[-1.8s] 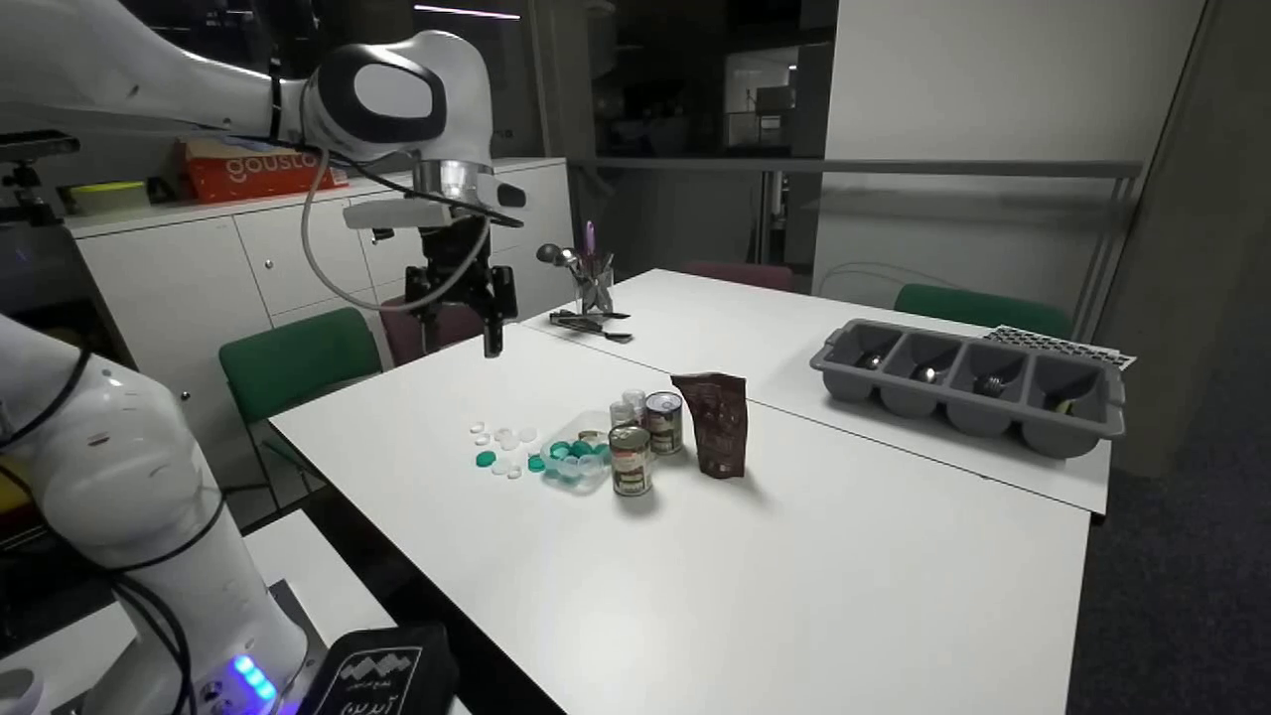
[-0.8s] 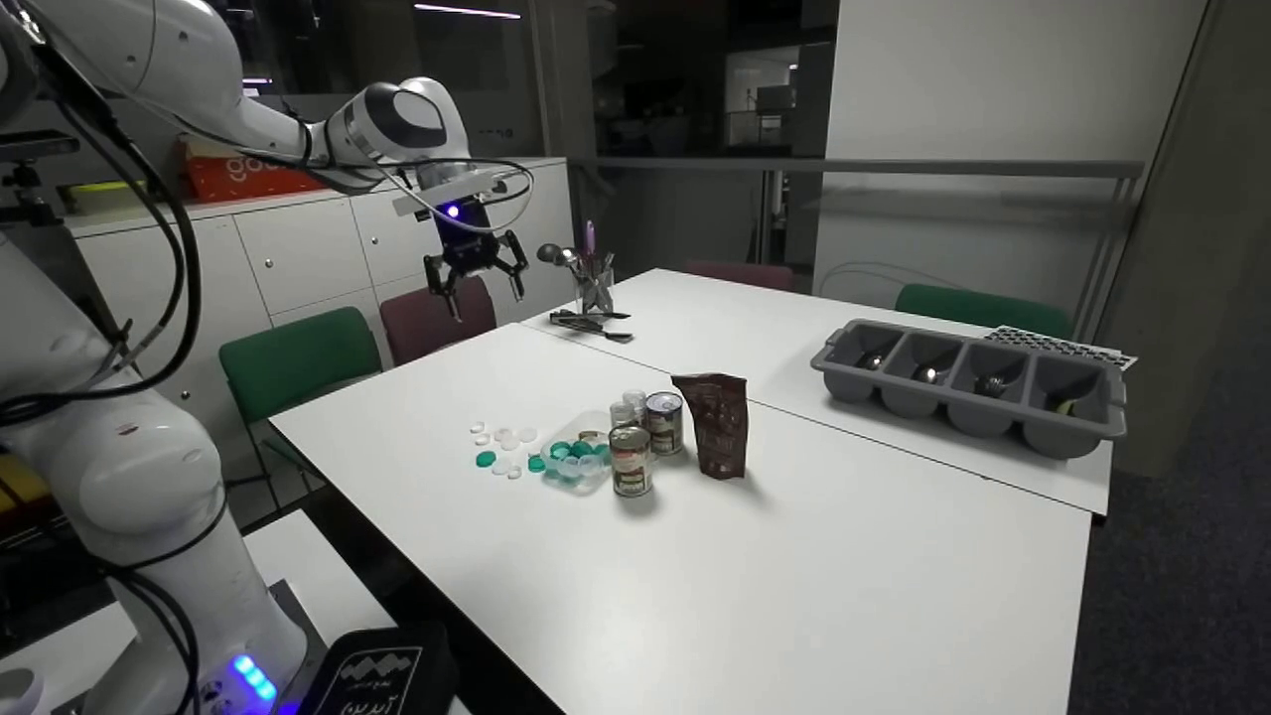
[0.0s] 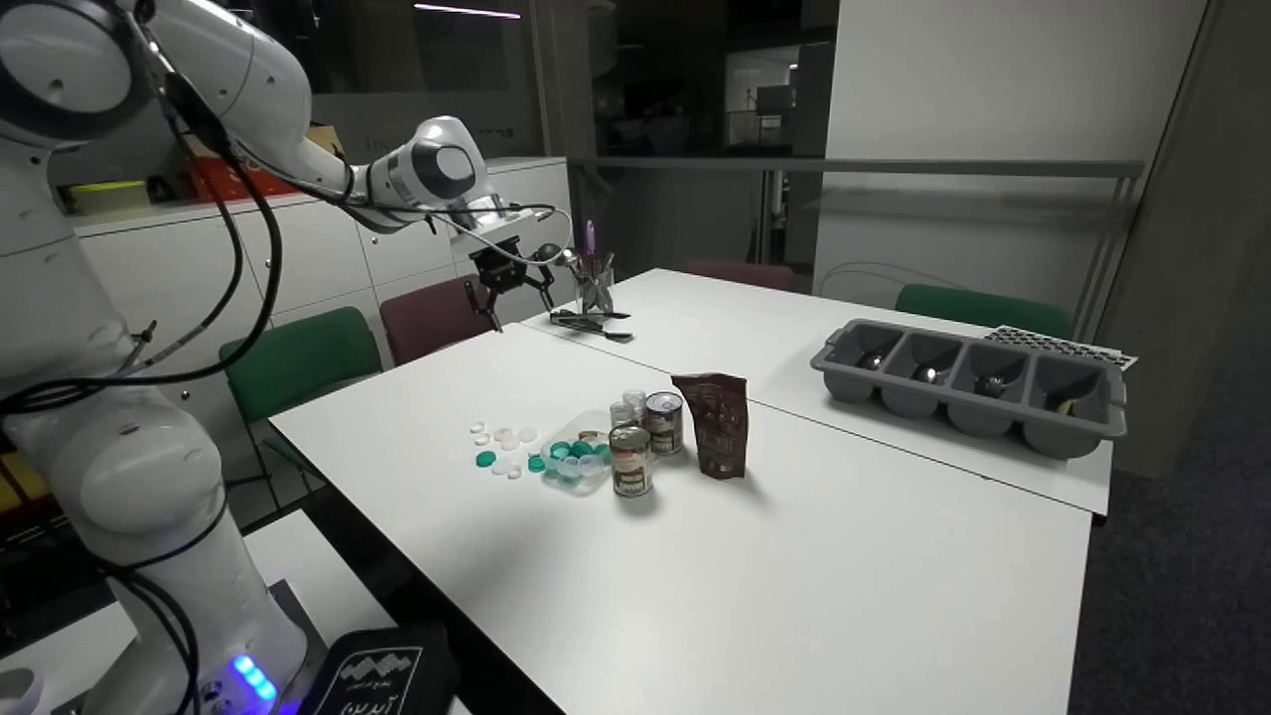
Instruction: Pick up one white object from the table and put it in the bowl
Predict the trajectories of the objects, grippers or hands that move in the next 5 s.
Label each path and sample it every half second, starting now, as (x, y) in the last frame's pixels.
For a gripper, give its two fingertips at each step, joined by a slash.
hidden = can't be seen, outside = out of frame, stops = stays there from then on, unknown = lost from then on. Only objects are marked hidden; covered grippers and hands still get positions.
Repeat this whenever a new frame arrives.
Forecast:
gripper: (551, 311)/(507, 332) (545, 321)/(509, 338) (541, 325)/(506, 342) (540, 364)/(505, 376) (557, 389)/(528, 401) (574, 393)/(558, 407) (571, 370)/(569, 386) (532, 386)/(528, 399) (534, 393)/(529, 402) (540, 399)/(541, 409) (540, 400)/(540, 410)

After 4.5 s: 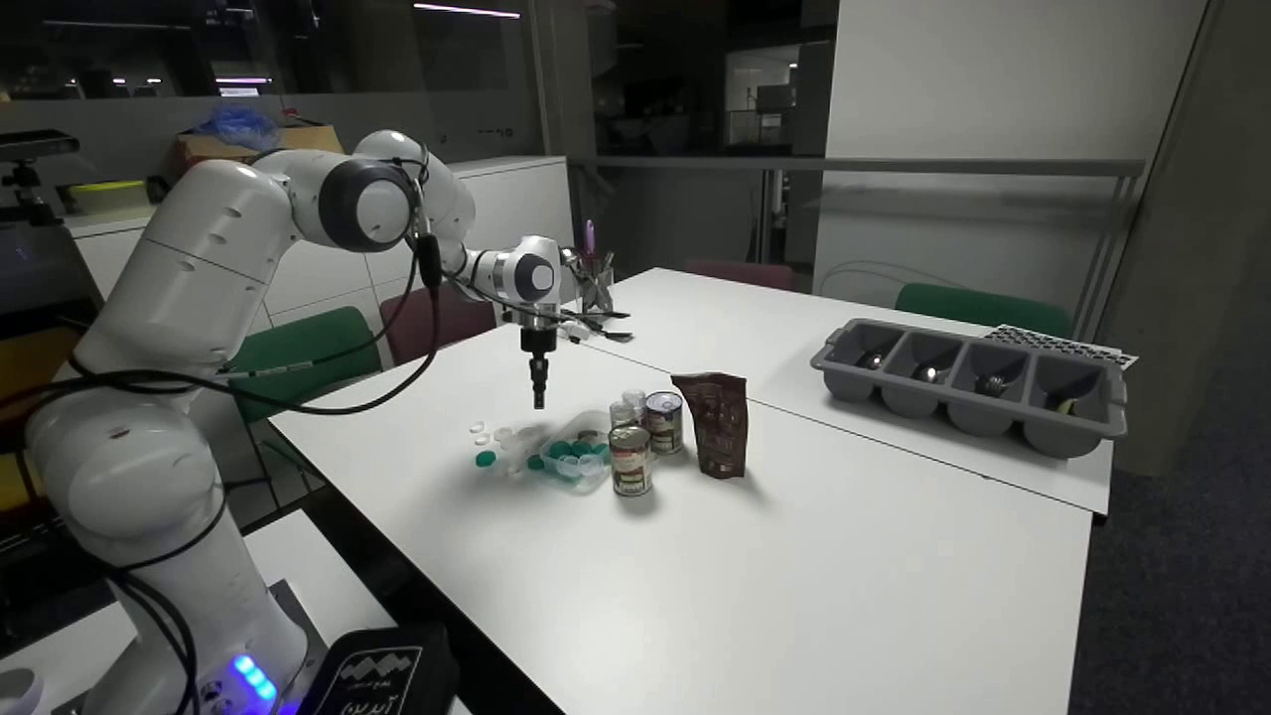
gripper: (540, 399)/(541, 409) (539, 401)/(540, 411) (532, 413)/(533, 422) (538, 418)/(540, 428) (540, 423)/(543, 435) (542, 421)/(547, 432) (538, 425)/(545, 437) (534, 426)/(541, 440) (520, 422)/(524, 434) stops

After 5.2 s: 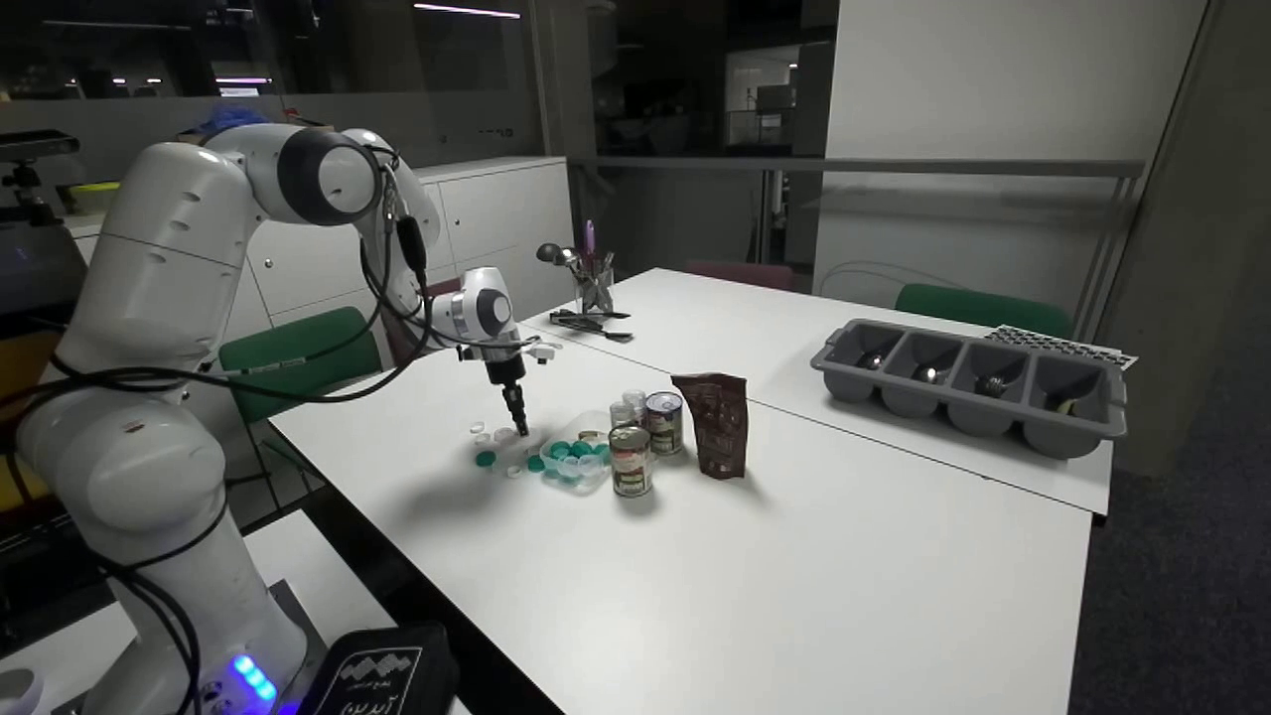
white bottle cap: (526, 435) (526, 435) (526, 435) (526, 435) (525, 432) (524, 427) (522, 427) (512, 417) (515, 404) (531, 393) (549, 394)
gripper: (523, 423)/(526, 436) (525, 421)/(529, 433) (527, 418)/(533, 430) (528, 425)/(537, 436) (532, 429)/(538, 437) (535, 431)/(537, 434) (533, 433)/(535, 435) (522, 425)/(523, 427) (516, 407)/(516, 410) (536, 392)/(534, 397) (559, 395)/(556, 399)

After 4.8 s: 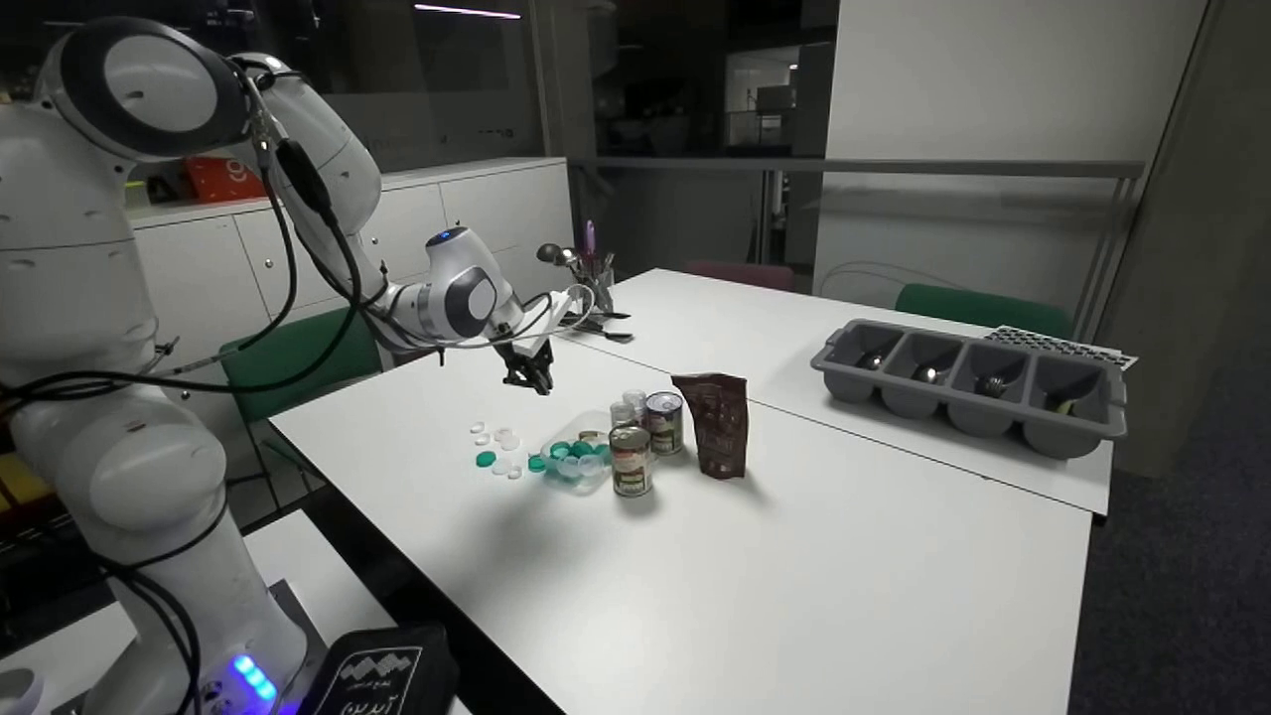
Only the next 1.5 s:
white bottle cap: (540, 387) (562, 404) (581, 433) (581, 455)
gripper: (550, 387)/(547, 392) (569, 405)/(565, 409) (594, 409)/(584, 416) (599, 394)/(571, 413)

